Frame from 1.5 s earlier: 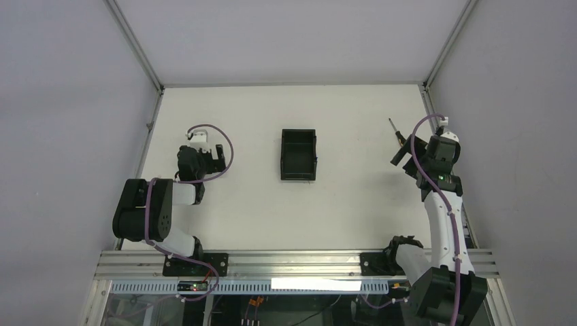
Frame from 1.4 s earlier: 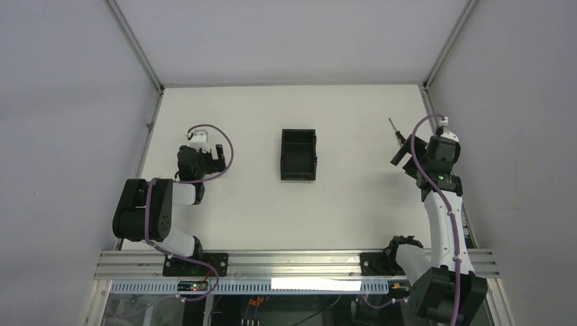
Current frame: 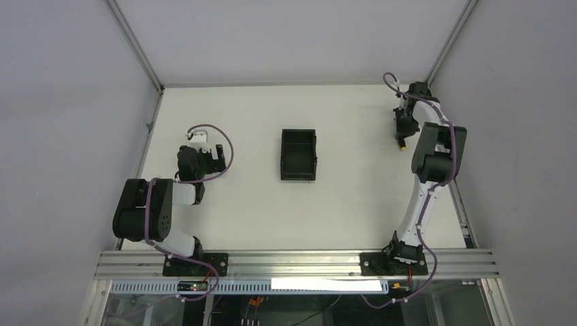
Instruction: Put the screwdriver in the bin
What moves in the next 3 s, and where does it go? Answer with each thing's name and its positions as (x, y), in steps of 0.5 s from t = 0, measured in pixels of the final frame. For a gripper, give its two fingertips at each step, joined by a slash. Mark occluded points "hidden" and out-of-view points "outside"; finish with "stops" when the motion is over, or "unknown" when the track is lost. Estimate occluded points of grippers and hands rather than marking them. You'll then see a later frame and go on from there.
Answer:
black and yellow screwdriver: (398, 134) (360, 129) (316, 123) (296, 149) (297, 156) stops
right gripper: (396, 138)/(402, 137) (358, 134)/(365, 133) (315, 130)/(322, 129) (296, 154)/(301, 151) (296, 161)/(303, 157) (312, 139)/(326, 138) (363, 132)/(379, 136)

